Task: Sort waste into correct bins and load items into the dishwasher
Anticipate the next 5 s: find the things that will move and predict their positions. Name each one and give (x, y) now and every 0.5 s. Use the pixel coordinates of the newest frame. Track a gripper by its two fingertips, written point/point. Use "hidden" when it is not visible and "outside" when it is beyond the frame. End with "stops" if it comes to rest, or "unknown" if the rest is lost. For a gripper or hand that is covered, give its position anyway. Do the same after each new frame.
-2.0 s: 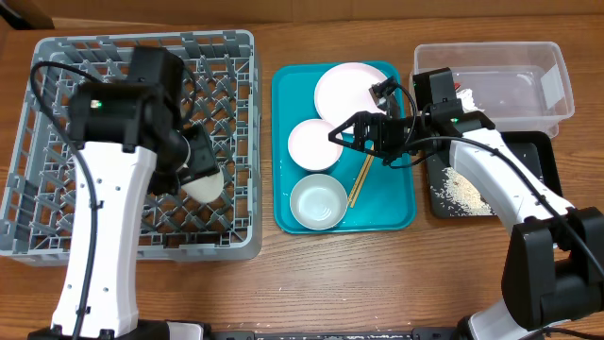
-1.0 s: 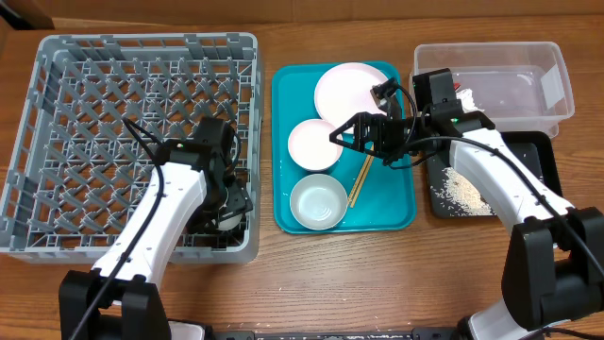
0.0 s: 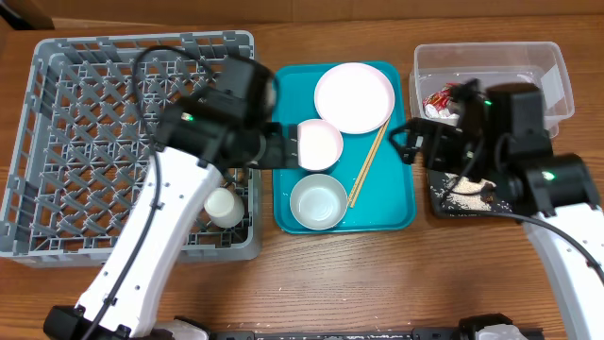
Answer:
pale grey bowl: (318, 201) (318, 201) (318, 201) (316, 194) (322, 191) (321, 196) (302, 130) (225, 47) (186, 36) (194, 46) (209, 57)
small pink bowl: (315, 144) (315, 144) (315, 144) (315, 143) (305, 127) stops
robot's left gripper: (247, 153)/(297, 151) (297, 165)/(324, 168) (294, 176)/(313, 179) (293, 182)/(294, 182) (290, 187)/(299, 190) (296, 191)/(296, 191) (275, 125)/(275, 125) (193, 58)/(193, 58) (168, 54)/(168, 54) (188, 61)/(189, 61) (189, 68)/(201, 62)
robot's right gripper: (395, 137)/(435, 147) (426, 144)/(468, 165) stops

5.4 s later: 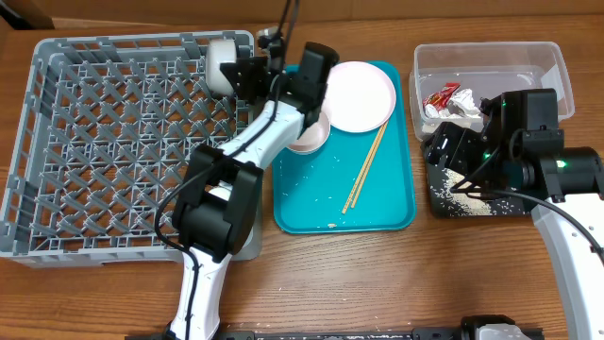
small pink bowl: (304, 128) (304, 128) (304, 128) (304, 128) (304, 128) (306, 130) (314, 136) (301, 127) (224, 102) (181, 90) (189, 97)
robot's left gripper: (221, 68)/(235, 62) (243, 65)/(268, 72) (280, 117)/(308, 116) (284, 148)/(301, 136) (287, 153)/(299, 142) (289, 152)/(298, 143) (298, 154)/(299, 154) (278, 112)/(278, 112) (189, 76)/(189, 76) (164, 93)/(164, 93) (171, 108)/(171, 108)

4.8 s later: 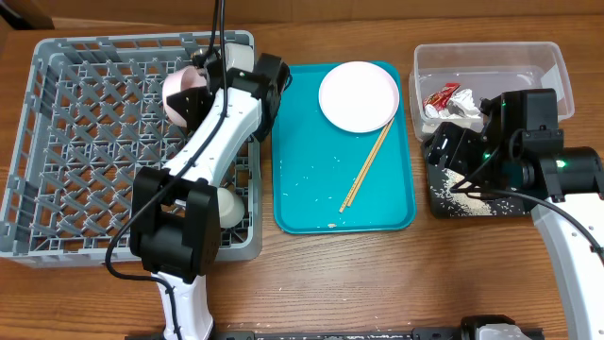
small pink bowl: (185, 95) (194, 99) (200, 102) (201, 104) (201, 104) (199, 107) (200, 107) (215, 111) (226, 122) (230, 132) (231, 132)
robot's left gripper: (170, 104)/(170, 104) (181, 106)/(181, 106) (181, 107)/(181, 107) (185, 107)/(185, 107) (185, 109)/(185, 109) (182, 111)/(183, 110) (185, 114)/(185, 114) (181, 119)/(194, 118) (211, 128)/(236, 131) (244, 102)/(288, 105) (314, 74)/(354, 71)

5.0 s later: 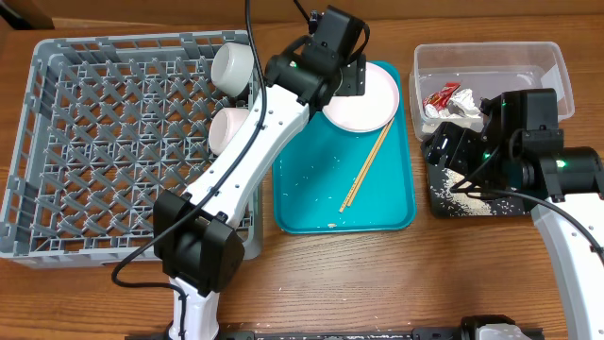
pink plate: (359, 96) (359, 96) (361, 102) (352, 102) (245, 60) (153, 43) (141, 46) (152, 43) (163, 40) (171, 51) (179, 64)
wooden chopstick: (371, 162) (371, 162) (372, 172) (373, 186) stops
robot's left gripper: (314, 74)/(354, 71) (318, 131)/(342, 119) (327, 125)/(329, 124) (318, 109)/(319, 109) (217, 42)/(217, 42) (101, 46)/(101, 46) (125, 51)/(125, 51) (148, 36)/(148, 36) (148, 34)/(148, 34) (145, 37)/(146, 37) (162, 55)/(164, 56)

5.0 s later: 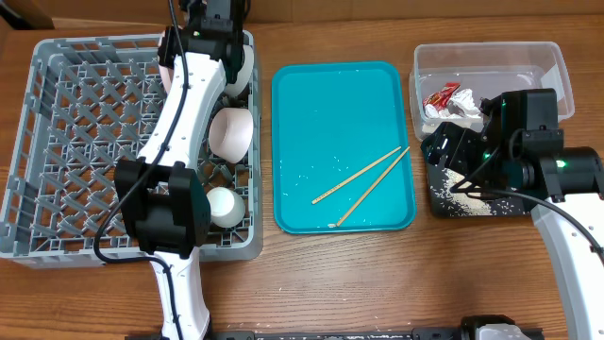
wooden chopstick: (357, 175) (357, 175) (357, 175) (357, 175) (357, 175) (357, 170) (349, 156) (301, 123) (225, 126) (192, 164) (190, 175)
robot's left gripper: (162, 55)/(164, 56) (163, 66)/(198, 73) (183, 46)/(237, 49) (302, 117)/(331, 135) (341, 153)/(360, 178) (346, 160)/(357, 176) (349, 159)/(350, 159) (302, 105)/(302, 105) (216, 126)/(217, 126) (188, 147)/(189, 147) (175, 161)/(189, 160)

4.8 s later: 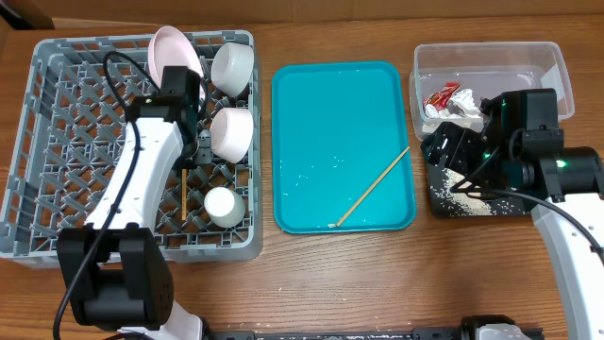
wooden chopstick: (185, 176) (196, 173) stops
wooden chopstick: (373, 186) (373, 186) (373, 186) (373, 186) (373, 186) (373, 186) hidden (350, 177) stops
robot's left gripper: (184, 162)/(184, 162) (178, 152)/(202, 152) (302, 126)/(324, 141) (355, 173)/(371, 196) (360, 169)/(374, 197) (361, 181)/(366, 192) (338, 167)/(338, 167) (331, 151)/(343, 169) (341, 154)/(344, 176) (342, 159)/(344, 180) (342, 163)/(344, 183)

